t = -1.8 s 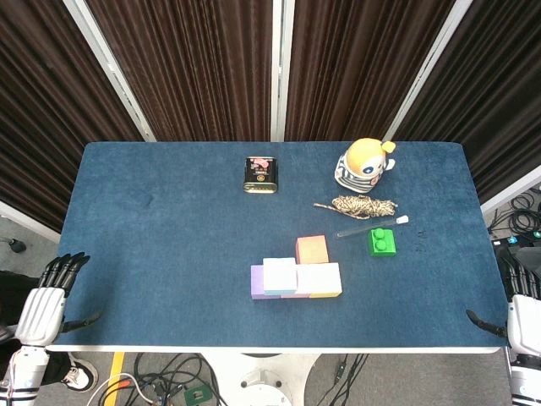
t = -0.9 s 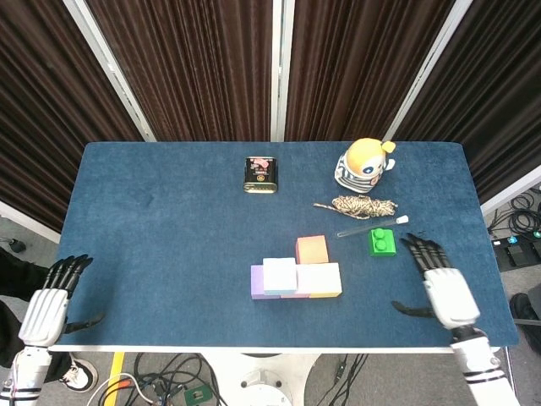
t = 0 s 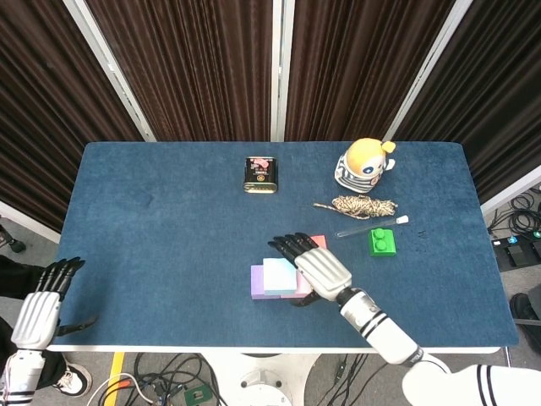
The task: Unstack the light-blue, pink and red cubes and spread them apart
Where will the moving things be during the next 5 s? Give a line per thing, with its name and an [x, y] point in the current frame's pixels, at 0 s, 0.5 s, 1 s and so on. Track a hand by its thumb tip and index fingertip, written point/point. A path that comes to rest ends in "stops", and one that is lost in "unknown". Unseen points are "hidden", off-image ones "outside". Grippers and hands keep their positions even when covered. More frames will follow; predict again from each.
light-blue cube: [280, 277] [288, 265] [333, 257] [407, 270] [427, 296] [423, 302] stops
right robot hand: [291, 303]/[268, 243] [292, 287]/[276, 227] [331, 275]/[329, 215] [402, 285]/[416, 227] [423, 308]/[437, 250] [409, 304]/[415, 243] [365, 299]/[354, 238] [322, 298]/[300, 243] [300, 300]/[274, 248] [296, 298]/[272, 245] [297, 296]/[274, 243]

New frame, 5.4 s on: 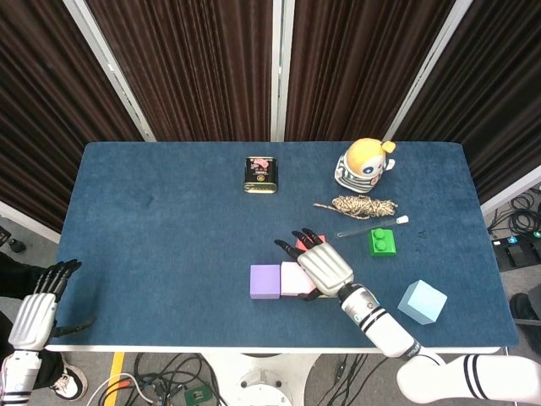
pink cube: [296, 278] [291, 251] [266, 222] [240, 206] stops
left robot hand: [95, 318]/[81, 263] [94, 319]/[81, 263] [93, 319]/[80, 264] [94, 320]/[81, 265] [100, 314]/[91, 258] [111, 299]/[109, 242] [139, 269]/[150, 215] [200, 257]/[232, 218] [239, 250]/[282, 223] [268, 250]/[312, 233] [296, 252]/[339, 244]
right robot hand: [298, 295]/[275, 241] [294, 270]/[276, 209] [268, 239]/[252, 180] [242, 220]/[226, 167] [287, 213]/[285, 156] [375, 225]/[392, 161] [444, 298]/[476, 234] [454, 329]/[485, 268] [460, 338]/[492, 281] [468, 337]/[503, 282] [476, 334]/[515, 282]

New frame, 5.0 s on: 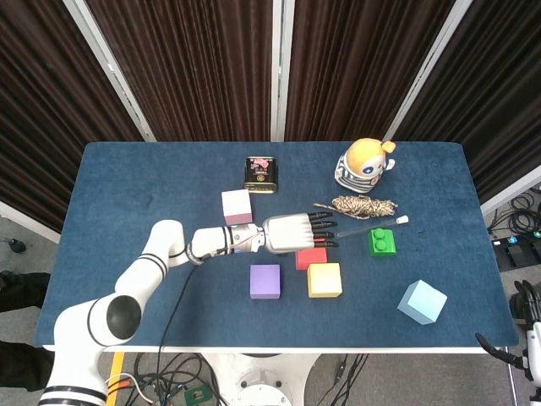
red cube: [311, 252] [311, 252] [311, 252] [309, 252] [299, 249] [278, 233] [229, 207] [174, 197] [165, 210] [168, 217] [168, 217]
left robot hand: [296, 252]/[339, 244] [304, 254]/[345, 248] [302, 259]/[340, 254] [299, 261]/[335, 256] [291, 258]/[328, 250] [270, 242]/[308, 231] [220, 217]/[253, 193] [168, 210]/[189, 170] [160, 222]/[174, 179] [147, 227]/[158, 178] [128, 228]/[130, 174]
right robot hand: [476, 334]/[515, 282] [475, 334]/[513, 283] [476, 335]/[514, 284] [474, 334]/[513, 283] [476, 331]/[516, 281] [479, 323]/[520, 273] [471, 314]/[508, 261] [462, 307]/[493, 252] [464, 304]/[498, 252] [463, 308]/[492, 253] [459, 313]/[482, 255]

